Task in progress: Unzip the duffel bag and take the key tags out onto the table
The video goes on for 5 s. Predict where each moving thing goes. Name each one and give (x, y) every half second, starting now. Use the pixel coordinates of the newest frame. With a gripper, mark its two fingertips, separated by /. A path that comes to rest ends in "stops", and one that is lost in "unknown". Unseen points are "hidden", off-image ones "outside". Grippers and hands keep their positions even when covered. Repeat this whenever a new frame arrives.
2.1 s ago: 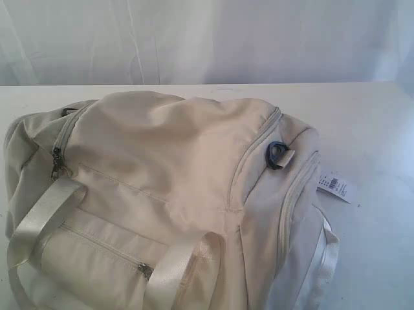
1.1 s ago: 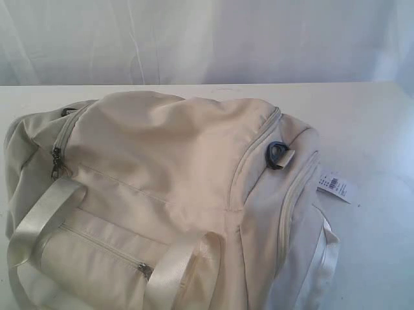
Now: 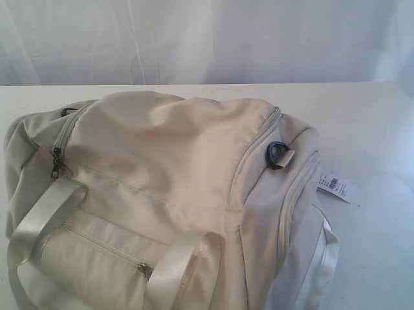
beige duffel bag: (166, 205) (166, 205) (166, 205) (166, 205) (166, 205) (166, 205) (168, 205) (180, 204) (196, 204) (193, 205) (192, 205)
robot's left gripper: outside outside outside (52, 157)/(54, 157) (54, 108)/(75, 109) (32, 140)/(66, 142) (58, 148)/(60, 148) (52, 132)/(54, 132) (68, 173)/(70, 172) (48, 113)/(74, 111) (75, 108)/(98, 108)
robot's right gripper: outside outside outside outside outside outside (305, 183)/(349, 185) (285, 201)/(289, 202) (350, 165)/(355, 165) (335, 153)/(374, 154) (335, 133)/(375, 136)

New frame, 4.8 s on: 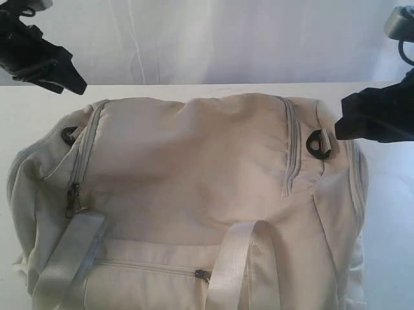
robot's left gripper: (61, 88)/(87, 87) (89, 120)/(98, 120) (90, 84)/(93, 84) (71, 72)/(95, 73) (20, 73)/(40, 72) outside outside outside stops
robot's right gripper: (336, 134)/(376, 137) (334, 133)/(374, 136) (334, 133)/(374, 136) (334, 132)/(374, 136) (237, 133)/(260, 123) (90, 194)/(114, 162) (78, 218)/(96, 187) (77, 216)/(95, 188) (78, 216)/(88, 201) (76, 194)/(76, 192) (88, 173)/(89, 172)

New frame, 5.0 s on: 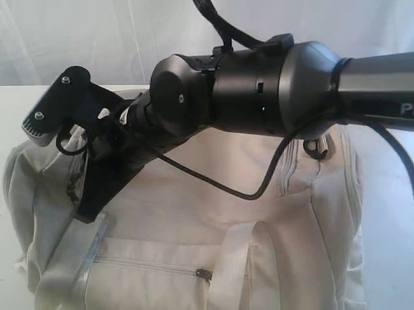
robot's left gripper: outside outside/(13, 197) (49, 147)/(71, 151) (50, 191)/(52, 191) (37, 179)/(39, 179) (53, 101)/(78, 116) (93, 121)/(120, 135) (79, 135)/(107, 148) (73, 146)/(78, 149) (51, 155)/(56, 158) (48, 157)/(53, 160)
robot's right gripper: (88, 173)/(89, 172) (89, 106)/(90, 105) (106, 82)/(106, 81) (112, 79)/(112, 78) (124, 77)/(124, 77) (119, 72)/(119, 71) (118, 77)/(119, 76) (118, 75)/(119, 75) (116, 70)/(117, 69) (133, 77)/(134, 77) (161, 88)/(161, 88)

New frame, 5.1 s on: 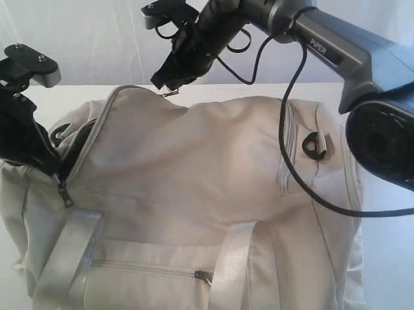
robot's left gripper: (48, 157)/(53, 160) (48, 157)/(53, 160) (52, 150)/(58, 153) (55, 90)/(89, 101) (133, 82)/(155, 91) (153, 99)/(155, 99) (138, 106)/(140, 107) (138, 108)/(140, 109) (137, 109)/(139, 110) (136, 111)/(138, 112) (136, 113)/(138, 114)
robot's right gripper: (171, 87)/(171, 87) (203, 87)/(203, 87) (211, 70)/(212, 70) (193, 76)/(193, 76) (192, 72)/(193, 72) (197, 75)/(197, 75) (213, 73)/(213, 73) (244, 66)/(245, 66) (276, 64)/(277, 64) (302, 76)/(302, 76) (315, 91)/(316, 91)

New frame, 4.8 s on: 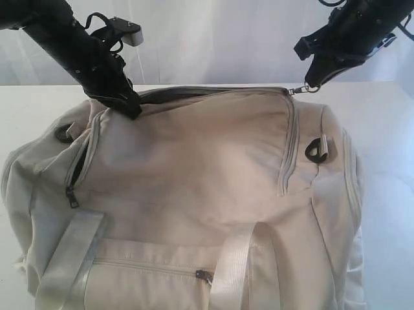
robot's left gripper: (136, 112)/(138, 113) (138, 90)/(159, 101) (231, 71)/(249, 84) (264, 84)/(280, 97) (271, 90)/(273, 92) (272, 97)/(275, 98) (259, 87)/(262, 88) (260, 82)/(263, 83) (262, 87)/(264, 88) (265, 73)/(267, 74) (245, 71)/(247, 71)
robot's right gripper: (312, 84)/(313, 84) (313, 77)/(314, 77) (304, 90)/(305, 90) (304, 93)/(305, 92) (305, 102)/(305, 102) (316, 107)/(317, 107) (317, 108)/(318, 108) (321, 110)/(322, 110) (311, 124)/(311, 124) (311, 132)/(312, 132) (323, 147)/(324, 146)

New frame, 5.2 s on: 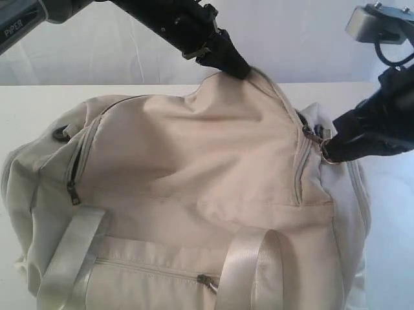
robot's left gripper: (245, 73)/(247, 73) (244, 73)/(246, 74) (231, 57)/(233, 58) (224, 54)/(227, 53) (188, 108)/(191, 109) (158, 295)/(160, 301) outside outside (63, 195)/(87, 227) (120, 115)/(151, 129) (139, 189)/(148, 197)
robot's right gripper: (332, 156)/(333, 156) (339, 203)/(339, 203) (328, 208)/(345, 203) (323, 185)/(355, 175) (326, 168)/(360, 157) (287, 119)/(312, 119) (228, 145)/(242, 145) (157, 227)/(174, 222) outside/(99, 291) (156, 293)/(186, 253) (170, 228)/(189, 209)

